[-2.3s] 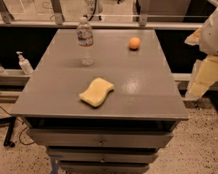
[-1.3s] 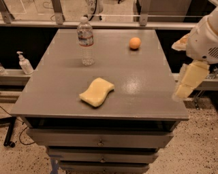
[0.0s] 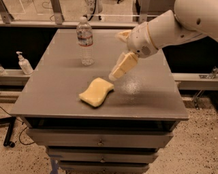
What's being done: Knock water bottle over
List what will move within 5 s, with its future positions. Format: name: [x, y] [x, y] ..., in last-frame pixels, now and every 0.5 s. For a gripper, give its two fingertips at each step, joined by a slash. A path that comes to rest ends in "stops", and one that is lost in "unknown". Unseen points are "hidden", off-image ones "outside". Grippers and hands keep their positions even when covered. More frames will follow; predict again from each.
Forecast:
clear plastic water bottle: [86, 42] [86, 42] [86, 42] [86, 42] [86, 42] [86, 42] [86, 42] [86, 42] [87, 41] [88, 32] [87, 25]
robot gripper with yellow fingers: [111, 78]/[116, 36] [110, 78]/[115, 36] [105, 78]/[113, 37] [96, 74]/[110, 36] [87, 70]/[105, 36] [79, 67]/[99, 36] [76, 60]/[93, 35] [80, 54]/[89, 39] [83, 50]/[90, 38] [85, 43]/[90, 31] [87, 38]/[88, 24]

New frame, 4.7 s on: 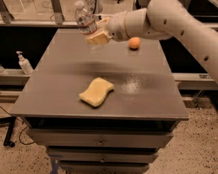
clear plastic water bottle: [89, 29] [88, 30] [92, 43] [111, 57] [123, 63] [131, 67] [135, 68] [135, 70] [136, 73] [137, 76] [137, 72]
robot gripper with yellow fingers: [86, 40]/[90, 28] [90, 42]/[90, 28] [98, 53]/[97, 39] [117, 65]/[116, 51] [129, 71]/[128, 57] [136, 74]/[135, 61] [140, 75]/[139, 62] [140, 79]/[139, 59] [140, 82]/[139, 55] [140, 84]/[139, 52] [138, 85]/[135, 46]

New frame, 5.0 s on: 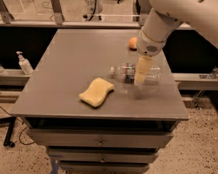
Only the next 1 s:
robot gripper with yellow fingers: [138, 85]/[135, 46] [141, 85]/[143, 46] [149, 84]/[157, 46]

